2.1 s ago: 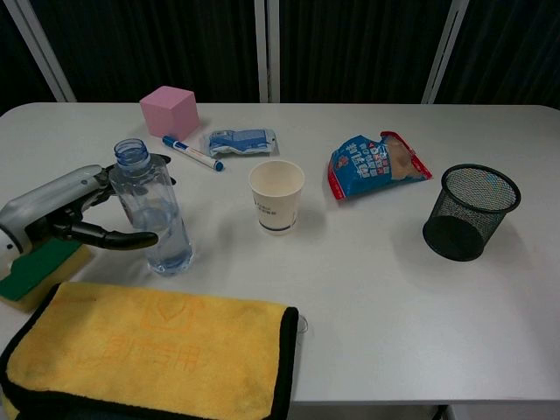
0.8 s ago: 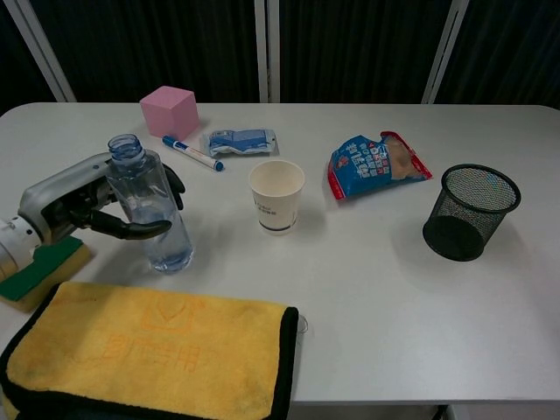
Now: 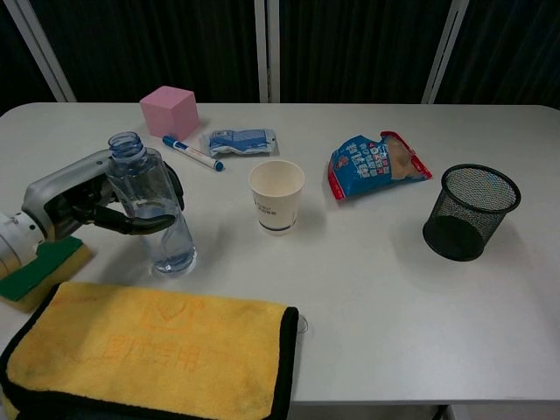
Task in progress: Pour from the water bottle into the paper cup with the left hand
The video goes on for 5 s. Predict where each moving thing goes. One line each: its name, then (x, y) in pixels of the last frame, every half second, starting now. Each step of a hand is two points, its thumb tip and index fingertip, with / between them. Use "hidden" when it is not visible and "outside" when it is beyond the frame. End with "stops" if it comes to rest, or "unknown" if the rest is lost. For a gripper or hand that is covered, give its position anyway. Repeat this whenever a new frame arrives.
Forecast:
clear plastic water bottle: (151, 206) (149, 197) (158, 155) (184, 144) (196, 138) (207, 140) (217, 145) (219, 147) (221, 146) stops
left robot hand: (174, 219)/(181, 193) (173, 211)/(178, 187) (182, 176)/(186, 144) (205, 166)/(211, 112) (210, 161)/(221, 110) (216, 162)/(234, 112) (219, 164)/(244, 116) (219, 164)/(248, 118) (220, 162)/(251, 117) stops

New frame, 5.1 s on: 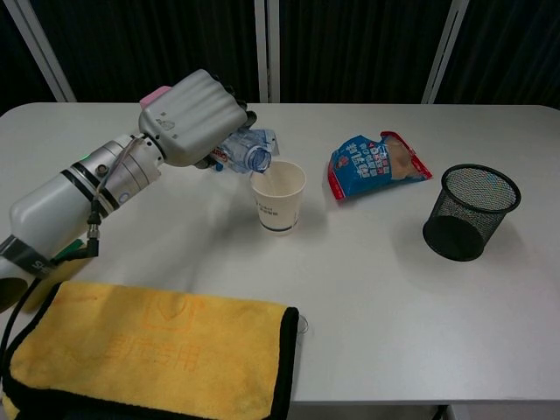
clear plastic water bottle: (224, 145) (223, 141) (216, 134) (181, 129) (147, 130) (143, 142) (151, 155) stops
left robot hand: (222, 160)/(255, 117) (223, 158)/(252, 111) (229, 155)/(239, 103) (206, 144)/(204, 109) (174, 139)/(171, 118) (169, 148)/(166, 130) (176, 160)/(174, 139) (178, 167)/(177, 127) (176, 173)/(168, 104) (146, 162)/(131, 88) (103, 141)/(87, 80)

